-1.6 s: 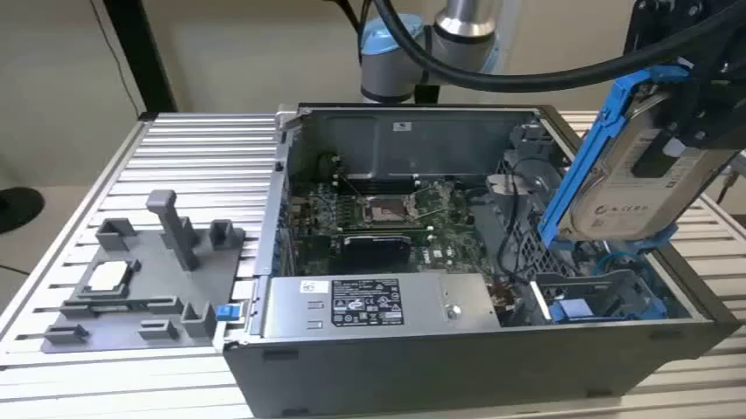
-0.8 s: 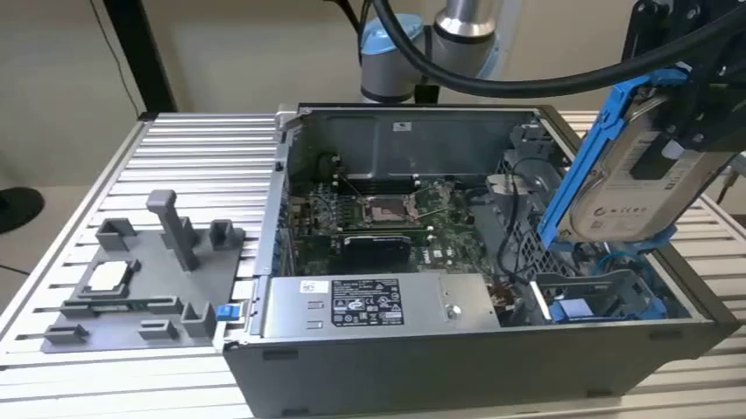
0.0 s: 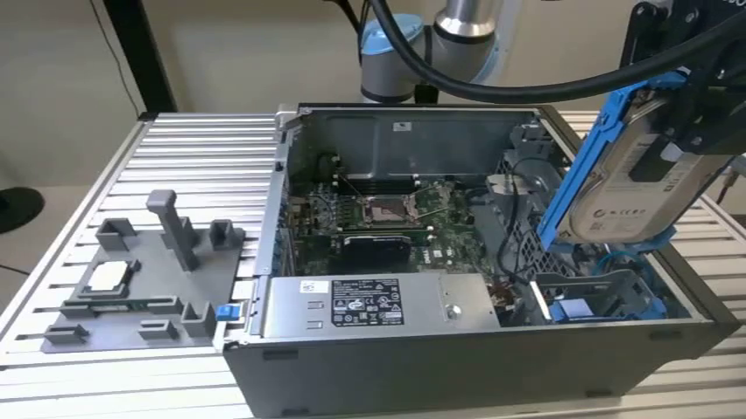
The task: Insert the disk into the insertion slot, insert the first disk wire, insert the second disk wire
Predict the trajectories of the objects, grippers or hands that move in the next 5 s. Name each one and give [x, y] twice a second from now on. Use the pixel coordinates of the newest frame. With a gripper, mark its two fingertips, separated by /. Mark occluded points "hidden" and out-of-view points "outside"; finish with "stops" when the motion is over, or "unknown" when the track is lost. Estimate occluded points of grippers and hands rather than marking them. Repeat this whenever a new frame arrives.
hard disk in blue caddy: [642, 171] [642, 173] [641, 175] [641, 178] [640, 184] [640, 191] [640, 196] [641, 198] [641, 200] [641, 201] [639, 206]
gripper: [631, 168]/[631, 168] [631, 169]/[631, 169] [630, 171]/[630, 171] [628, 175]/[628, 175] [628, 183]/[628, 183] [627, 191]/[627, 191] [628, 198]/[628, 198] [628, 201]/[628, 201] stops

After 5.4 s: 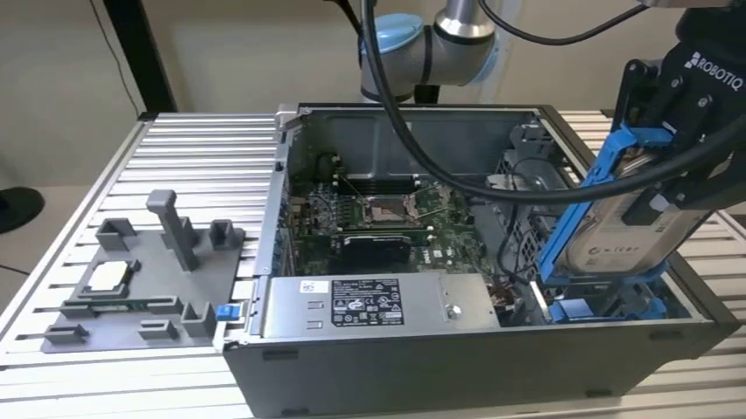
hard disk in blue caddy: [638, 211] [639, 217] [640, 222] [640, 225] [639, 227] [638, 230] [636, 235] [634, 240] [633, 242] [631, 244] [628, 249]
gripper: [624, 210]/[624, 210] [625, 217]/[625, 217] [626, 221]/[626, 221] [626, 223]/[626, 223] [626, 223]/[626, 223] [625, 227]/[625, 227] [621, 232]/[621, 232] [620, 235]/[620, 235] [620, 237]/[620, 237] [619, 237]/[619, 237] [614, 242]/[614, 242]

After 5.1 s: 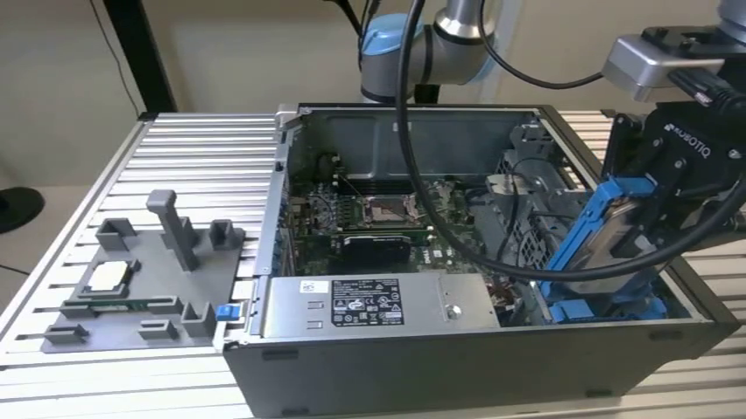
hard disk in blue caddy: [627, 250] [624, 254] [621, 257] [618, 260] [612, 267] [596, 285] [582, 306] [571, 324] stops
gripper: [613, 243]/[613, 243] [608, 249]/[608, 249] [603, 255]/[603, 255] [602, 255]/[602, 255] [602, 255]/[602, 255] [587, 213]/[636, 286] [587, 213]/[636, 286] [587, 213]/[636, 286] [589, 210]/[638, 284] [589, 207]/[638, 280] [591, 201]/[642, 274]

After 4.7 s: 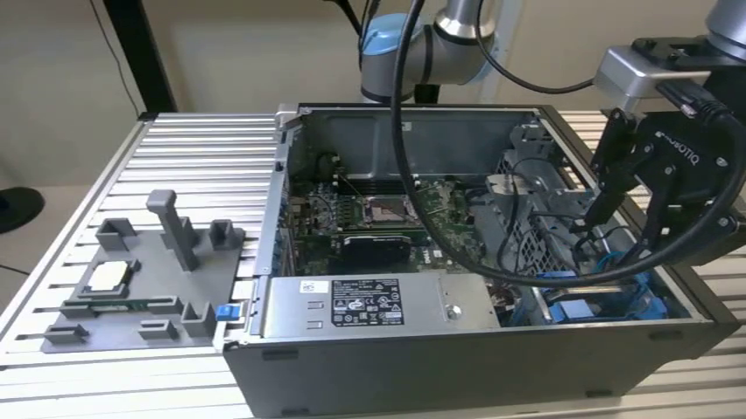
gripper: [591, 204]/[641, 277] [591, 201]/[642, 274] [591, 202]/[642, 275] [591, 202]/[642, 275] [590, 200]/[639, 272] [583, 198]/[630, 269] [575, 197]/[620, 267] [572, 191]/[614, 261] [570, 188]/[610, 258] [568, 189]/[607, 260] [566, 184]/[601, 255]

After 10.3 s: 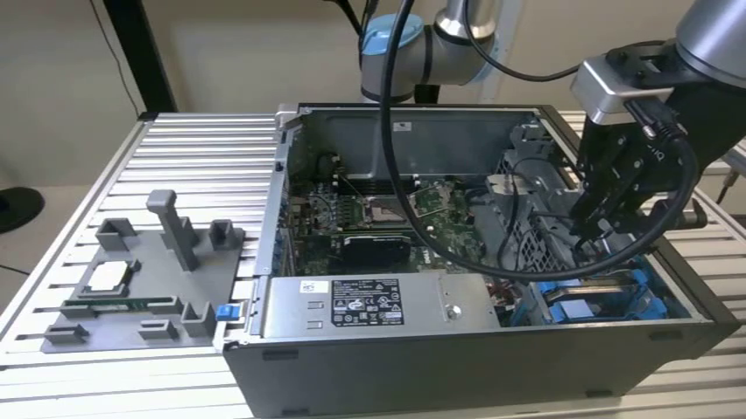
black disk wire: [562, 218] [562, 218] [562, 218] [562, 219] [563, 220] [564, 222] [565, 223] [566, 225] [571, 226] [577, 227] [582, 226]
gripper: [570, 182]/[610, 253] [582, 223]/[582, 223] [581, 224]/[581, 224] [581, 225]/[581, 225] [581, 225]/[581, 225] [581, 226]/[581, 226] [583, 232]/[583, 232] [588, 238]/[588, 238] [598, 243]/[598, 243] [607, 247]/[607, 247] [614, 252]/[614, 252]

